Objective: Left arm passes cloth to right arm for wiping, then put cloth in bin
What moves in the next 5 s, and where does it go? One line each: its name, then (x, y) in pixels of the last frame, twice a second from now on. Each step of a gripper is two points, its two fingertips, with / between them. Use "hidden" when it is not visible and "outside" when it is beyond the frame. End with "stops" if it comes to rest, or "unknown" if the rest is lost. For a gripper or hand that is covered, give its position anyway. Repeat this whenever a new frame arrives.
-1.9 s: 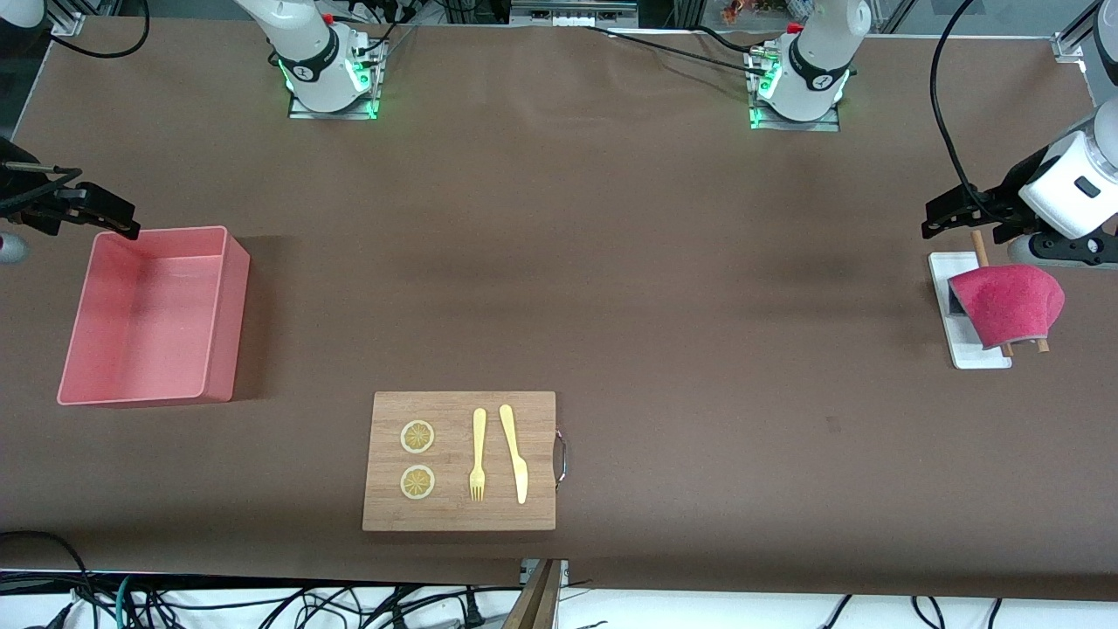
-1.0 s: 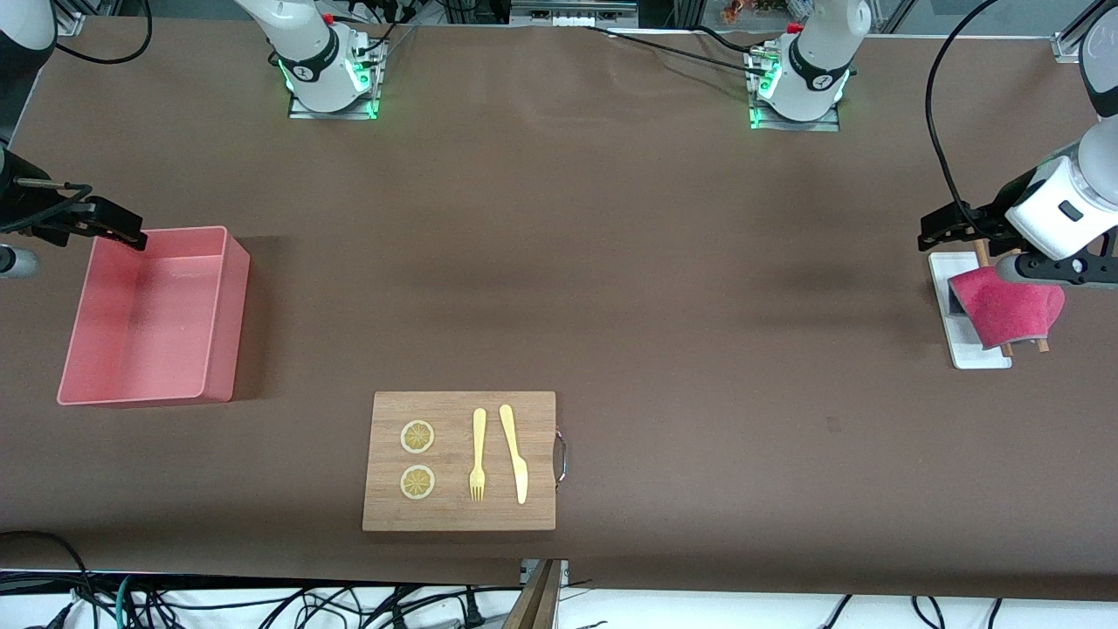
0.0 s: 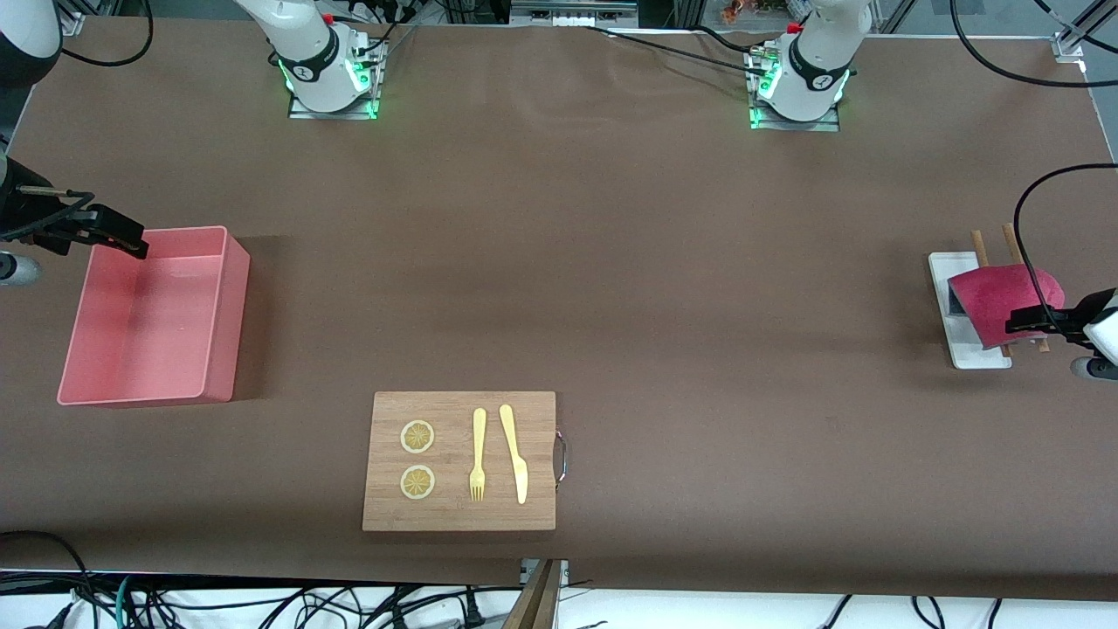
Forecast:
robot's left gripper: (1009, 328)/(1066, 335) (1014, 324)/(1062, 330) (1014, 321)/(1044, 324) (1020, 323)/(1030, 324) (1022, 321)/(1023, 322) (1003, 319)/(1034, 323) (1000, 319)/(1020, 322) (998, 317)/(1011, 319) (993, 317)/(1007, 319) stops
robot's right gripper: (70, 249)/(142, 253) (71, 250)/(143, 253) (72, 250)/(144, 254) (74, 251)/(145, 255) (78, 251)/(148, 255) (84, 255)/(153, 258) (92, 259)/(160, 262) (111, 269)/(176, 272) (113, 269)/(178, 273) (145, 267)/(208, 276) (182, 264)/(240, 277)

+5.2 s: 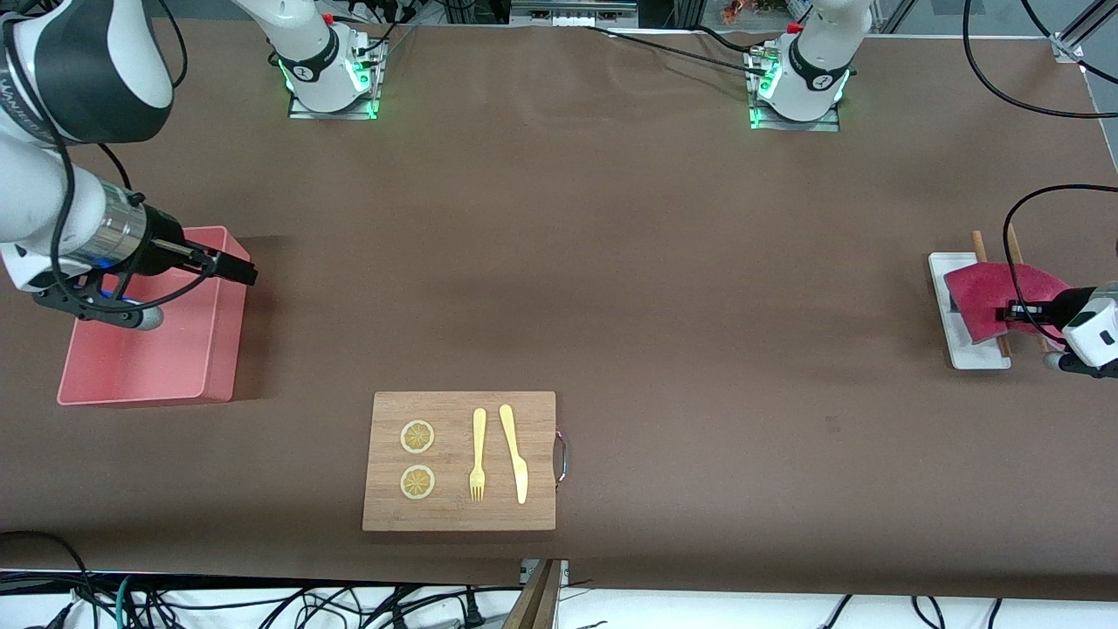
pink cloth: (1006, 301) (986, 302) (898, 297) (733, 269) (615, 262) (498, 254) (496, 256) (507, 259) (510, 262) (512, 264) (508, 280)
robot's left gripper: (999, 314)/(1002, 315) (1008, 312)/(1011, 313) (928, 313)/(930, 313) (738, 264)/(740, 264) (603, 237)/(605, 236) (510, 255)/(512, 254) (512, 263)/(514, 262) (515, 266)/(517, 264) (516, 268)/(518, 266) (517, 269)/(519, 267) (521, 280)/(530, 267)
robot's right gripper: (194, 262)/(251, 278) (217, 263)/(273, 282) (262, 265)/(314, 292) (334, 268)/(374, 305) (388, 259)/(416, 305) (409, 254)/(436, 301) (412, 245)/(440, 292) (457, 253)/(485, 292) (476, 277)/(480, 283) (476, 283)/(477, 284) (479, 298)/(480, 299)

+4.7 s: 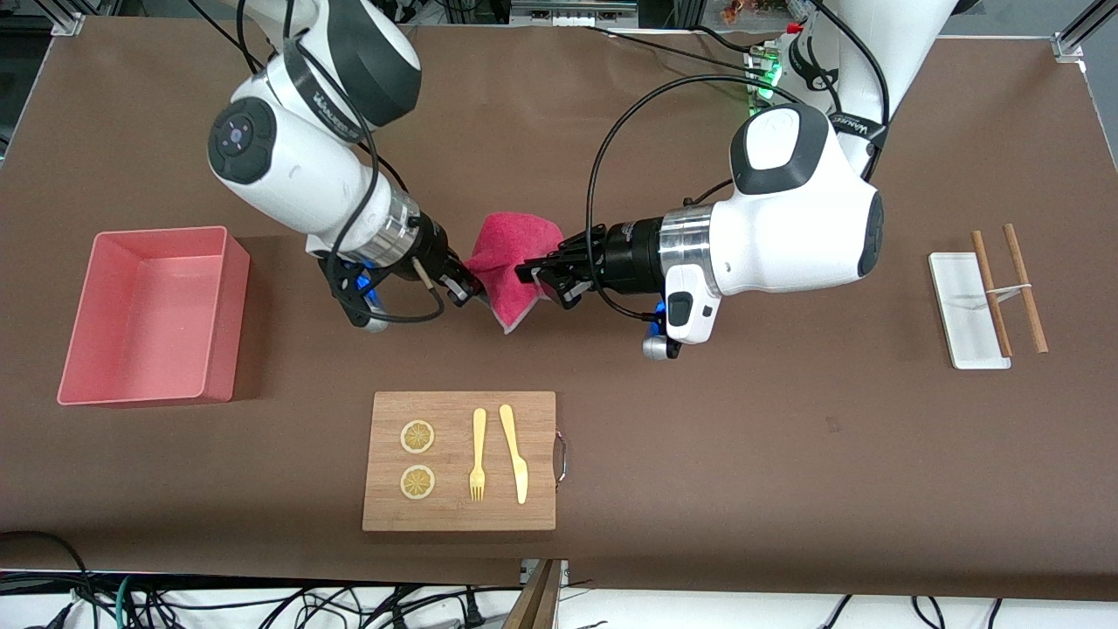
pink cloth: (514, 266) (505, 288) (506, 301) (536, 289) (520, 294) (410, 325) (450, 327) (489, 330) (529, 325) (510, 323) (424, 323)
robot's left gripper: (517, 269)/(519, 266) (526, 288)/(541, 266) (620, 297)/(653, 259) (739, 293)/(784, 265) (878, 230)/(930, 208) (889, 216)/(953, 208) (905, 245)/(972, 244) (923, 256)/(993, 259) (955, 259)/(1026, 261) (942, 262)/(1012, 264) (930, 262)/(1000, 264)
robot's right gripper: (478, 288)/(478, 289) (479, 300)/(479, 301) (494, 298)/(495, 299) (528, 280)/(528, 280) (494, 305)/(495, 305) (359, 325)/(360, 326) (355, 327)/(356, 327) (482, 318)/(483, 319) (550, 308)/(551, 309) (481, 321)/(482, 321) (365, 337)/(366, 337)

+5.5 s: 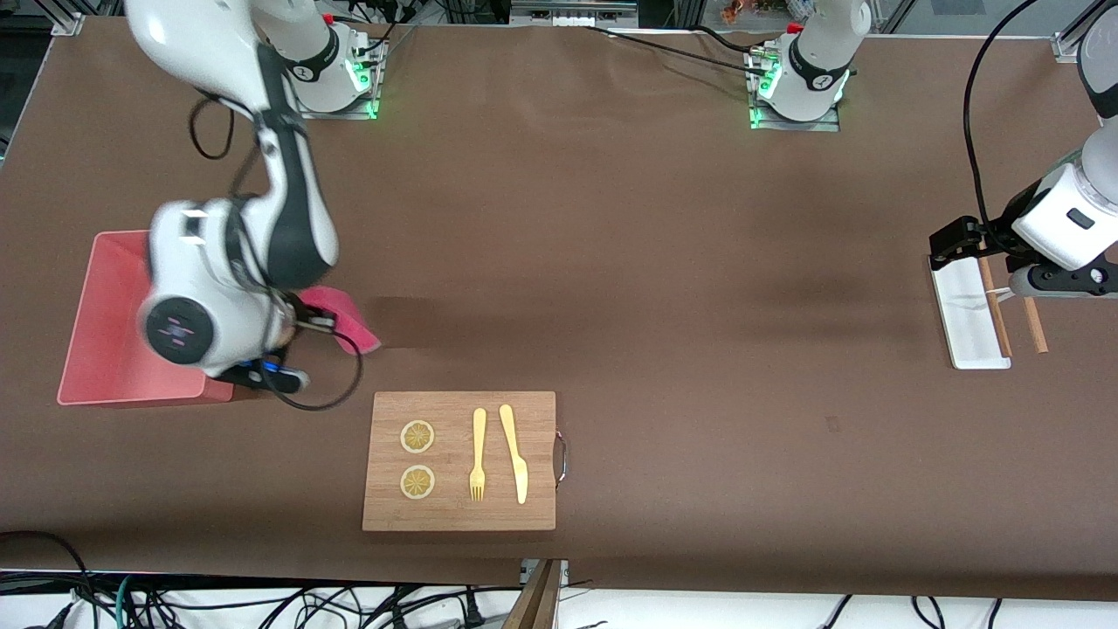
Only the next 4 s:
pink cloth: (335, 320) (205, 255) (170, 272) (137, 291) (150, 297) (166, 303) (180, 308) stops
robot's right gripper: (311, 310)/(312, 310) (164, 251)/(165, 251) (58, 244)/(60, 244) (89, 285)/(90, 285) (108, 298)/(131, 296) (74, 320)/(132, 314) (68, 310)/(132, 298) (92, 267)/(159, 267) (44, 220)/(116, 221)

